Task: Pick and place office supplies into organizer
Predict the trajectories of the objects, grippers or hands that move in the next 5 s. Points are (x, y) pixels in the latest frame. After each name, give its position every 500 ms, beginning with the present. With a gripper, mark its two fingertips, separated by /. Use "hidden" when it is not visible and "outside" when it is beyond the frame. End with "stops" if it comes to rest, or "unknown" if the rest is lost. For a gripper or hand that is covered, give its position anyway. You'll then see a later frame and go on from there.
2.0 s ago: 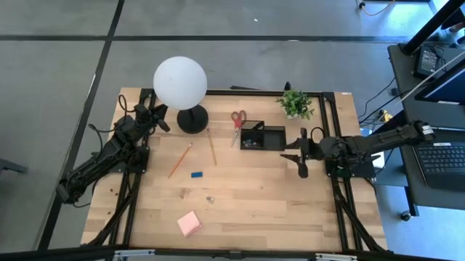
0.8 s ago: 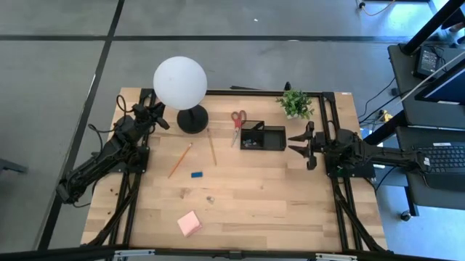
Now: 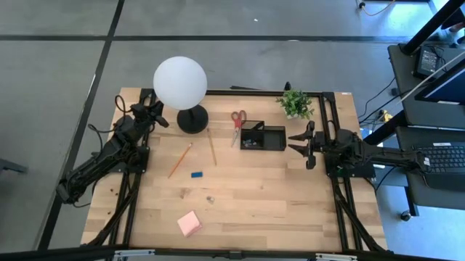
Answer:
robot's left gripper: (163, 101)/(164, 101) (164, 101)/(167, 102) (170, 105)/(173, 108) (178, 119)/(180, 123) (180, 131)/(181, 135) (186, 137)/(187, 142) (191, 139)/(193, 144) (204, 153)/(206, 159) (209, 172)/(213, 177) (205, 190)/(210, 194) (209, 198)/(214, 202)

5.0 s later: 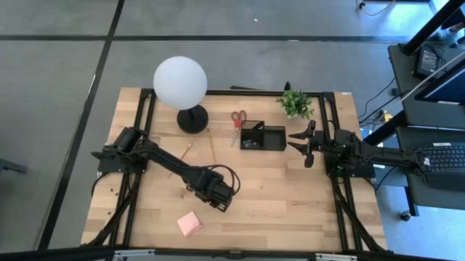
robot's left gripper: (210, 198)/(215, 201) (213, 197)/(218, 201) (213, 194)/(219, 198) (211, 198)/(216, 201) (209, 200)/(215, 203) (209, 198)/(215, 200) (209, 197)/(215, 199) (208, 198)/(215, 200) (209, 198)/(212, 199) (210, 197)/(213, 198) (217, 189)/(219, 190)

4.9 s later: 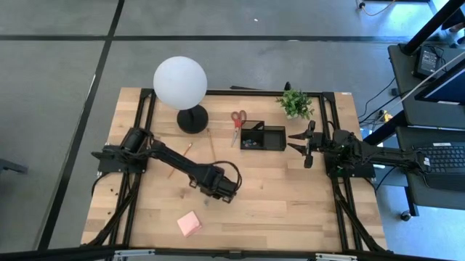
robot's left gripper: (214, 192)/(217, 193) (236, 162)/(239, 163) (247, 136)/(249, 138) (251, 139)/(253, 141) (250, 137)/(252, 138) (250, 137)/(253, 140) (252, 142)/(255, 145) (253, 159)/(254, 162) (227, 187)/(229, 190) (211, 193)/(214, 195) (210, 192)/(214, 194)

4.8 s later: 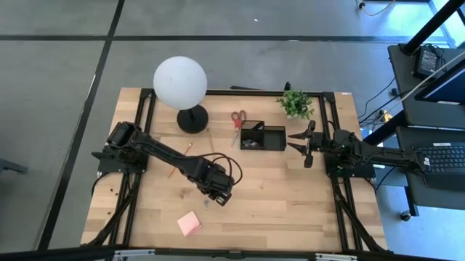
robot's left gripper: (212, 192)/(215, 194) (204, 193)/(207, 195) (200, 199)/(206, 200) (206, 204)/(212, 205) (205, 203)/(211, 205) (203, 201)/(209, 203) stops

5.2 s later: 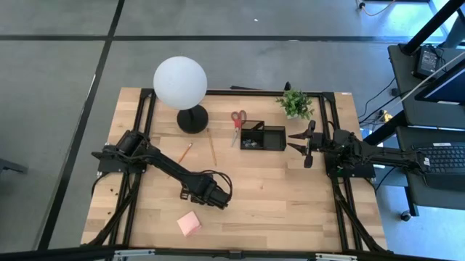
robot's left gripper: (203, 200)/(209, 201) (204, 200)/(207, 200) (207, 196)/(210, 197) (226, 173)/(229, 175) (246, 142)/(248, 144) (248, 135)/(249, 137) (251, 135)/(252, 138) (251, 136)/(252, 139) (251, 135)/(253, 139) (253, 137)/(255, 141) (259, 140)/(261, 144)

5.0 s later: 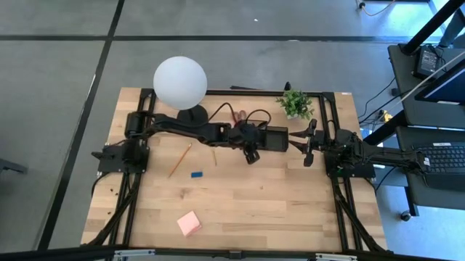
robot's left gripper: (259, 140)/(261, 144) (237, 157)/(239, 161) (205, 183)/(210, 189) (184, 191)/(190, 196) (181, 192)/(186, 198) (181, 194)/(186, 199) stops

